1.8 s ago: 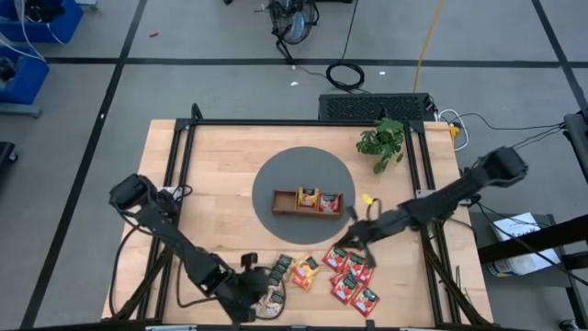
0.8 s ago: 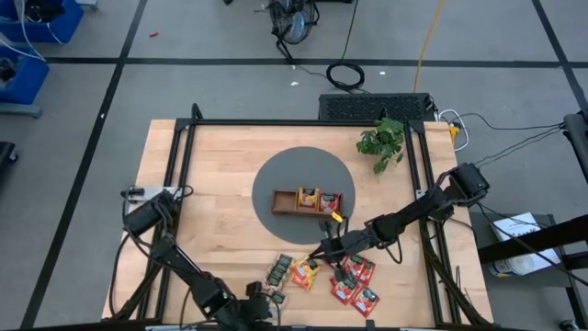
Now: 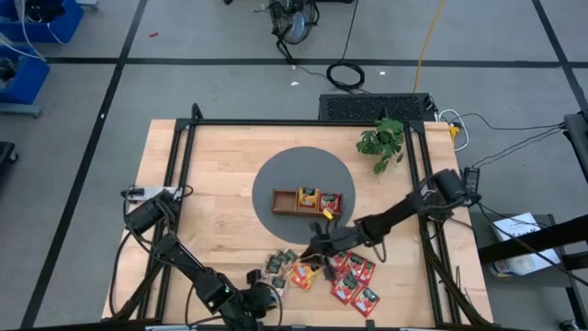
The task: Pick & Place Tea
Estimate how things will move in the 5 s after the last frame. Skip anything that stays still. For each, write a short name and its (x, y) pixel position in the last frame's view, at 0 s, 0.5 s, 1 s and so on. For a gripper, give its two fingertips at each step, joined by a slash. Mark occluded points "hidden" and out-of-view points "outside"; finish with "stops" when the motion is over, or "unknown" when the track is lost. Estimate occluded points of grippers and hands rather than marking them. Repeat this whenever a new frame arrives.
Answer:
beige tea packet: (287, 259) (286, 260) (286, 261) (286, 261) (288, 260) (287, 258) (287, 250) (293, 239) (296, 214) (294, 188) (286, 193)
beige tea packet: (278, 262) (278, 260) (278, 259) (277, 257) (277, 257) (277, 257) (277, 255) (278, 240) (279, 235) stops
robot's left gripper: (274, 300)/(274, 306) (273, 298)/(273, 305) (275, 295)/(275, 301) (275, 296)/(275, 302) (276, 296)/(276, 302) (277, 295)/(277, 302) (278, 299)/(278, 305) (285, 297)/(284, 303) (282, 290)/(282, 297) (279, 286)/(278, 293) (278, 286)/(278, 292)
robot's right gripper: (298, 261)/(297, 258) (289, 257)/(289, 249) (290, 258)/(290, 250) (288, 254)/(288, 247) (285, 256)/(285, 250) (285, 253)/(285, 253) (287, 250)/(287, 250) (301, 235)/(301, 235) (298, 206)/(298, 206) (290, 189)/(290, 189) (291, 189)/(291, 189)

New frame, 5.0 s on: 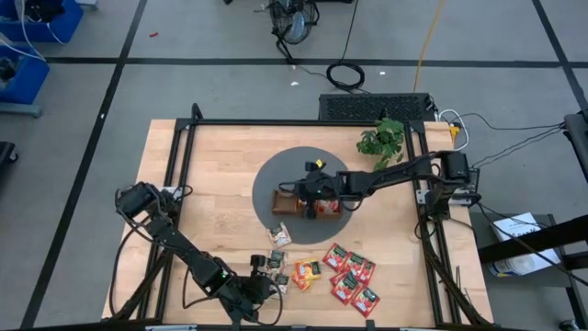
robot's left gripper: (278, 286)/(278, 292) (279, 286)/(278, 292) (279, 285)/(278, 292) (279, 285)/(278, 291) (274, 281)/(273, 287) (304, 262)/(303, 268) (302, 261)/(301, 267) (297, 290)/(294, 296) (295, 299)/(292, 305) (299, 288)/(296, 294) (326, 284)/(323, 290)
robot's right gripper: (291, 189)/(291, 189) (292, 190)/(292, 189) (289, 184)/(291, 178) (291, 177)/(294, 170) (338, 253)/(338, 253) (355, 248)/(355, 248) (352, 247)/(352, 247) (348, 242)/(348, 242) (348, 241)/(348, 241) (347, 236)/(347, 236) (346, 234)/(346, 234)

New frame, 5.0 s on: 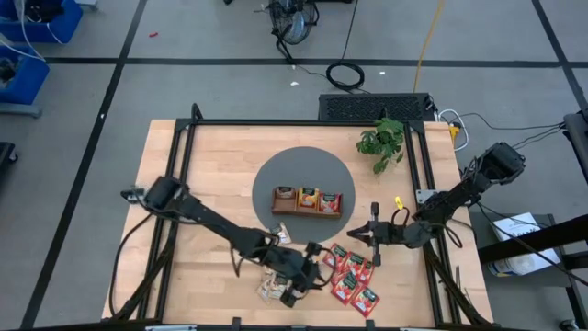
red tea packet: (353, 265) (353, 265) (353, 265) (352, 264) (351, 262) (350, 261) (350, 257) (351, 253) stops
red tea packet: (345, 288) (345, 288) (345, 288) (347, 288) (350, 287) (352, 287) (353, 284) (355, 282) (355, 280) stops
red tea packet: (343, 280) (343, 280) (343, 280) (343, 279) (344, 277) (345, 276) (345, 273) (346, 270) stops
robot's left gripper: (326, 284)/(323, 290) (330, 282)/(327, 288) (331, 290)/(329, 296) (352, 313)/(351, 320) (346, 297)/(347, 303) (342, 290)/(343, 296) (346, 281)/(347, 287) (348, 283)/(349, 289) (351, 291)/(351, 297) (348, 290)/(348, 296) (351, 282)/(352, 288)
robot's right gripper: (346, 234)/(346, 234) (347, 249)/(347, 249) (355, 266)/(355, 266) (362, 280)/(362, 280) (361, 282)/(359, 277) (355, 275)/(353, 267) (356, 274)/(355, 267) (357, 275)/(356, 268) stops

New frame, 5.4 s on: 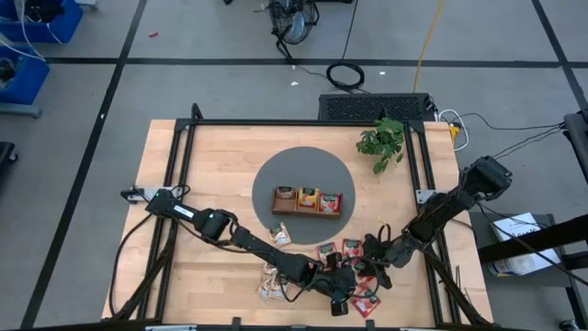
red tea packet: (358, 278) (358, 276) (354, 269) (348, 259) (351, 254) (355, 255) (347, 241) (334, 218) (322, 195) (306, 190) (306, 190)
robot's left gripper: (350, 284)/(350, 290) (349, 287)/(349, 293) (311, 284)/(310, 290) (295, 269)/(295, 274) (331, 263)/(329, 271) (301, 229)/(300, 237) (274, 232)/(273, 239) (278, 219)/(278, 225) stops
robot's right gripper: (356, 277)/(355, 270) (355, 274)/(355, 273) (350, 279)/(350, 279) (340, 263)/(340, 263) (346, 259)/(346, 259) (351, 265)/(351, 265) (336, 235)/(336, 235) (332, 216)/(332, 216) (332, 197)/(332, 197) (323, 193)/(323, 193) (324, 196)/(324, 196)

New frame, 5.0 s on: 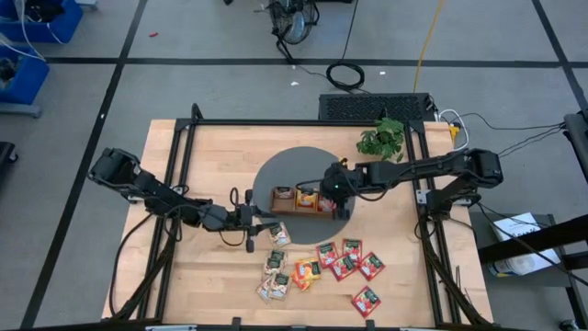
red tea packet: (306, 190) (311, 191) (316, 193) (321, 196) (326, 199) stops
robot's left gripper: (279, 218)/(279, 224) (279, 218)/(279, 224) (279, 218)/(279, 224) (278, 219)/(279, 225) (277, 223)/(277, 229) (294, 253)/(294, 259) (298, 265)/(298, 271) stops
robot's right gripper: (324, 196)/(324, 196) (324, 200)/(324, 200) (324, 201)/(324, 200) (320, 197)/(320, 189) (325, 229)/(324, 222) (332, 267)/(329, 260) (322, 276)/(320, 271) (320, 274)/(318, 269) (319, 275)/(317, 270) (316, 272)/(316, 272) (319, 268)/(319, 268)

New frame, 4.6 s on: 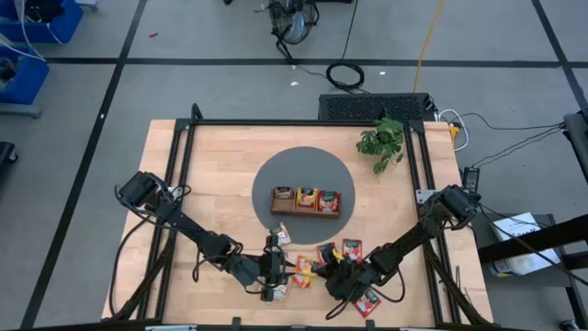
yellow tea packet: (308, 268) (311, 270) (319, 280) (322, 293) (319, 287) (317, 280) (314, 273) (307, 272) stops
robot's left gripper: (297, 268)/(296, 274) (302, 265)/(301, 272) (309, 268)/(308, 274) (312, 264)/(307, 281) (321, 289)/(312, 303) (319, 289)/(319, 289) (321, 281)/(320, 282) (327, 267)/(327, 267) (328, 258)/(328, 259) stops
robot's right gripper: (315, 269)/(315, 269) (322, 273)/(322, 273) (331, 286)/(331, 286) (332, 297)/(332, 297) (328, 291)/(328, 291) (327, 284)/(327, 284) (338, 279)/(338, 278) (347, 261)/(347, 260) (340, 259)/(339, 250) (331, 263)/(331, 246) (326, 253)/(326, 247)

